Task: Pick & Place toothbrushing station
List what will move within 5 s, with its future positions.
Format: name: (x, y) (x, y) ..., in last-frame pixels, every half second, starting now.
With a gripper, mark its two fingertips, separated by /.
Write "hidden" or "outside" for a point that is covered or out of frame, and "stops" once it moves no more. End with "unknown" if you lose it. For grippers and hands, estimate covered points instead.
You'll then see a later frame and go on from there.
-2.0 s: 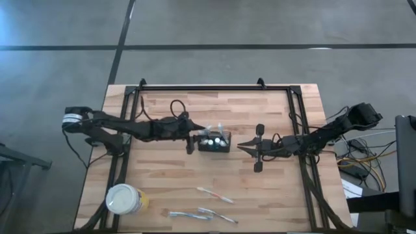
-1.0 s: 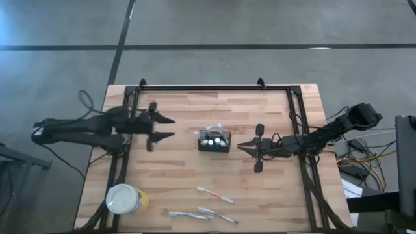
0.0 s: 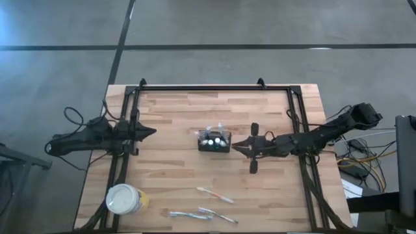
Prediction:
wrapped orange toothbrush: (215, 195) (215, 195) (215, 195) (215, 195) (215, 195) hidden hidden hidden hidden (241, 160) (255, 149)
robot's right gripper: (231, 146)/(231, 145) (230, 152)/(230, 151) (234, 168)/(233, 167) (227, 186)/(227, 186) (214, 190)/(214, 190) (213, 197)/(214, 189) (214, 197)/(215, 190) (215, 192)/(215, 192) (220, 172)/(220, 171) (238, 153)/(238, 153) (256, 142)/(256, 142)

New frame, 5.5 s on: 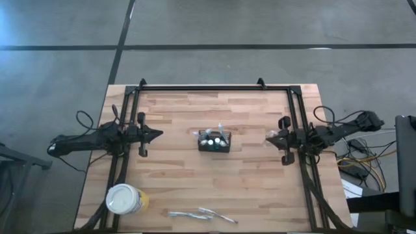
wrapped orange toothbrush: (268, 138) (271, 136) (257, 129) (236, 131) (227, 133) (226, 136) stops
robot's right gripper: (266, 138)/(266, 138) (268, 136)/(268, 136) (255, 128)/(255, 128) (227, 129)/(227, 128) (223, 134)/(223, 134) (220, 136)/(220, 136) (222, 138)/(222, 137) (221, 137)/(221, 137) (221, 137)/(222, 135) (222, 135)/(224, 128) (215, 133)/(217, 126)

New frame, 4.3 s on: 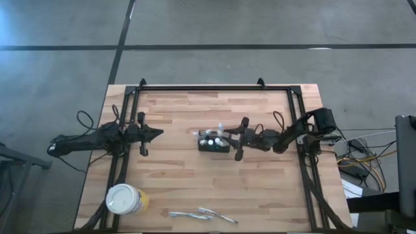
robot's right gripper: (222, 136)/(223, 131) (217, 136)/(218, 129) (215, 134)/(217, 126) (212, 136)/(213, 129) (213, 133)/(213, 133) (218, 131)/(218, 131) (221, 129)/(221, 129) (222, 128)/(222, 128) (227, 129)/(227, 129) (224, 132)/(224, 132) (222, 134)/(225, 128)

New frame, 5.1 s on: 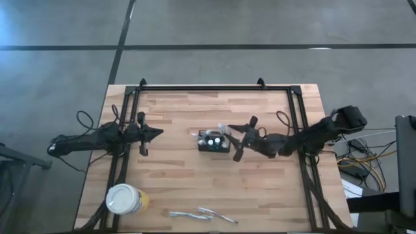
robot's left gripper: (163, 131)/(163, 131) (161, 129)/(161, 130) (155, 126)/(155, 127) (155, 123)/(155, 123) (158, 124)/(158, 124) stops
robot's right gripper: (224, 133)/(227, 126) (235, 132)/(239, 124) (246, 150)/(246, 147) (265, 142)/(265, 142) (267, 136)/(267, 136) (267, 138)/(267, 138) (268, 135)/(268, 135) (267, 142)/(267, 142) (241, 167)/(241, 167) (222, 208)/(223, 206) (224, 222)/(226, 212)

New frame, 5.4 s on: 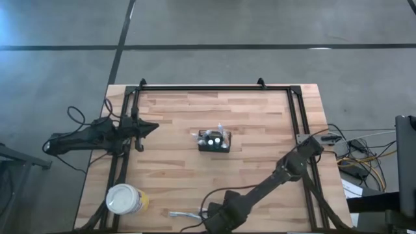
wrapped grey toothbrush: (218, 215) (218, 215) (215, 207) (212, 191) (233, 162) (256, 139) (263, 136) (264, 137) (247, 133) (224, 128) (202, 123)
robot's left gripper: (160, 126)/(160, 126) (160, 126)/(160, 126) (160, 126)/(160, 126) (160, 126)/(160, 126) (160, 125)/(160, 126) (160, 125)/(160, 126) (159, 123)/(159, 124) (159, 123)/(159, 123) (159, 118)/(159, 118) (178, 116)/(178, 117) (191, 111)/(191, 124)
robot's right gripper: (224, 223)/(226, 213) (229, 219)/(231, 212) (228, 209)/(228, 208) (210, 195)/(210, 195) (230, 168)/(230, 168) (254, 139)/(254, 138) (257, 140)/(257, 139) (258, 140)/(258, 139) (257, 138)/(257, 137) (234, 126)/(234, 125) (204, 125)/(204, 124)

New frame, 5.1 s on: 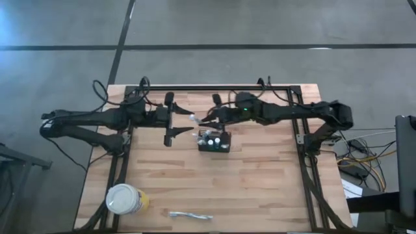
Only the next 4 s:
wrapped grey toothbrush: (198, 122) (193, 122) (189, 121) (184, 121) (185, 120) (193, 123) (200, 128) (205, 131) (206, 133)
robot's left gripper: (192, 111)/(192, 125) (190, 110)/(190, 123) (191, 117)/(191, 118) (184, 115)/(184, 116) (185, 117)/(185, 119) (196, 120)/(196, 121) (203, 124)/(203, 125) (207, 128)/(207, 129) (209, 130)/(209, 131)
robot's right gripper: (200, 125)/(200, 124) (193, 125)/(193, 124) (193, 124)/(193, 123) (202, 126)/(200, 121) (224, 123)/(224, 117) (242, 124)/(242, 124) (249, 126)/(249, 126) stops

